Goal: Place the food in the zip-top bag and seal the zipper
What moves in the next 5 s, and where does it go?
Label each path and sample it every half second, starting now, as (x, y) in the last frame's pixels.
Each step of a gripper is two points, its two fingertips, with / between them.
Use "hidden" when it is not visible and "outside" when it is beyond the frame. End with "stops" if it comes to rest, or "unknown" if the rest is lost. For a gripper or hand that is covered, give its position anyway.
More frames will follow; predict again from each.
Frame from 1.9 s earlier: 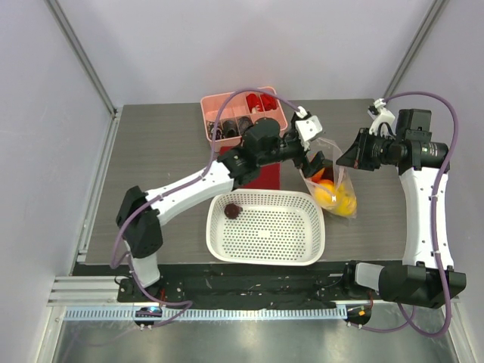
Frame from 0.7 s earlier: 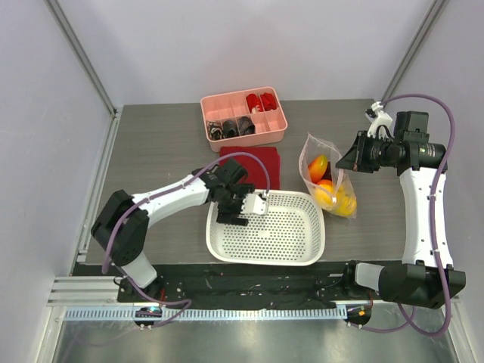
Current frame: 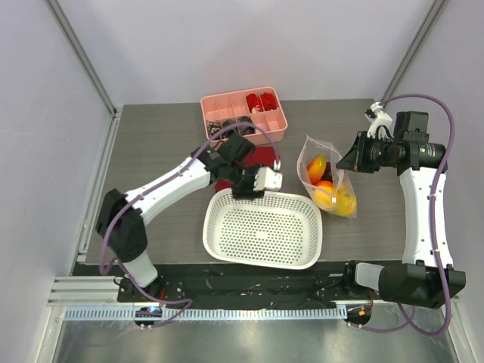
clear zip-top bag of fruit: (327, 178) (329, 180) (331, 181) (332, 180) (332, 179) (333, 179) (331, 183) (334, 169) (336, 142) (304, 153) (268, 179)
dark purple plum: hidden hidden hidden hidden hidden hidden hidden (327, 159) (328, 140) (296, 149) (261, 173)
robot's left gripper: (256, 186)/(254, 199) (318, 152)/(318, 169) (326, 164)/(326, 192) (332, 183)/(326, 210) (328, 187)/(325, 203) (322, 186)/(321, 195) (331, 173)/(331, 174) (338, 151)/(338, 152) (348, 112)/(349, 113) (320, 86)/(320, 86) (276, 144)/(276, 144)
robot's right gripper: (338, 166)/(338, 166) (338, 166)/(338, 166) (338, 166)/(338, 166) (337, 160)/(337, 160) (338, 155)/(338, 155) (338, 153)/(338, 153) (342, 165)/(367, 158) (344, 161)/(366, 154) (351, 147)/(378, 139) (342, 149)/(367, 136) (330, 164)/(348, 147)

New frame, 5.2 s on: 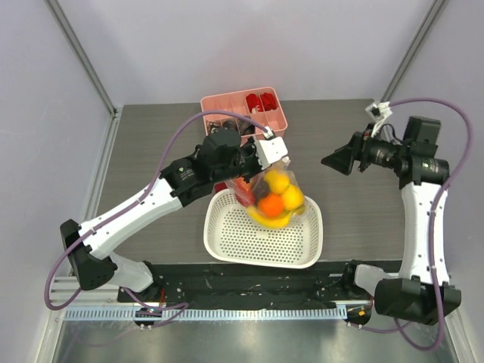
clear zip-top bag of fruit: (267, 193) (267, 197) (268, 201) (270, 204) (270, 205) (271, 206) (271, 206) (269, 207) (270, 211) (272, 212) (275, 215)
dark purple plum: (261, 189) (260, 196) (261, 199) (262, 203) (263, 204) (264, 205) (265, 207) (265, 209) (267, 210) stops
robot's left gripper: (270, 158)/(270, 158) (274, 169)/(274, 169) (281, 177)/(281, 177) (284, 183)/(284, 184) (285, 187)/(285, 187) (286, 188)/(286, 189) (283, 184)/(287, 193) (294, 170)/(296, 193) (305, 185)/(305, 196) (301, 190)/(301, 194) (288, 186)/(288, 189)
robot's right gripper: (322, 161)/(334, 152) (308, 184)/(317, 168) (293, 192)/(299, 177) (286, 188)/(287, 186) (288, 191)/(294, 176) (288, 191)/(292, 182) (290, 185)/(290, 185) (291, 189)/(291, 189) (292, 191)/(292, 191) (294, 193)/(294, 193) (297, 193)/(297, 193)

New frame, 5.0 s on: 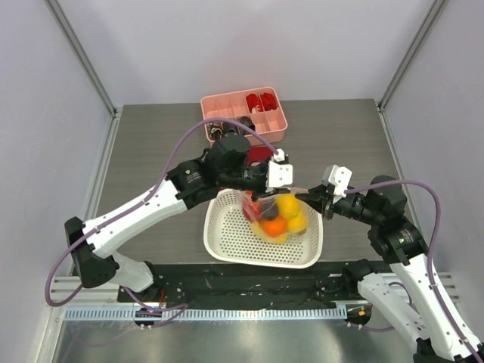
clear zip-top bag of fruit: (275, 215) (275, 214) (274, 214) (273, 214) (273, 215) (271, 215) (273, 217) (276, 209) (281, 192) (310, 144) (354, 110)
dark purple plum: (269, 211) (271, 213) (271, 214) (271, 214) (270, 215) (266, 217) (265, 221) (270, 214) (279, 197) (311, 150) (349, 114)
robot's left gripper: (289, 186)/(289, 189) (257, 179)/(257, 182) (223, 180)/(224, 183) (217, 176)/(221, 188) (237, 175)/(240, 194) (251, 185)/(251, 186) (260, 186)/(260, 186) (260, 186)/(260, 186) (257, 161)/(265, 187) (233, 121)/(253, 143) (222, 126)/(244, 142)
robot's right gripper: (297, 193)/(297, 193) (300, 191)/(300, 191) (302, 191)/(302, 191) (299, 190)/(299, 190) (297, 191)/(297, 191) (294, 185)/(304, 160) (279, 192)/(283, 169) (273, 196)/(277, 183) (282, 165)/(282, 165) (331, 116)/(331, 116) (350, 94)/(350, 94)

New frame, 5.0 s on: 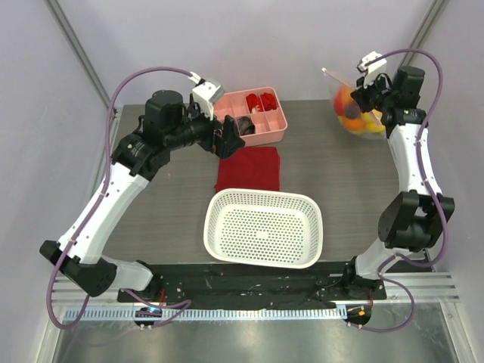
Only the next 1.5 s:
clear zip-top bag of fruit: (357, 106) (325, 154) (325, 162) (330, 165)
dark purple plum: (352, 110) (316, 152) (320, 168) (327, 169)
robot's left gripper: (223, 125)/(245, 141) (214, 144)/(236, 159) (209, 153)/(230, 168) (165, 158)/(189, 158)
robot's right gripper: (351, 93)/(351, 93) (325, 188)/(325, 188) (337, 192)/(342, 183) (337, 175)/(356, 159)

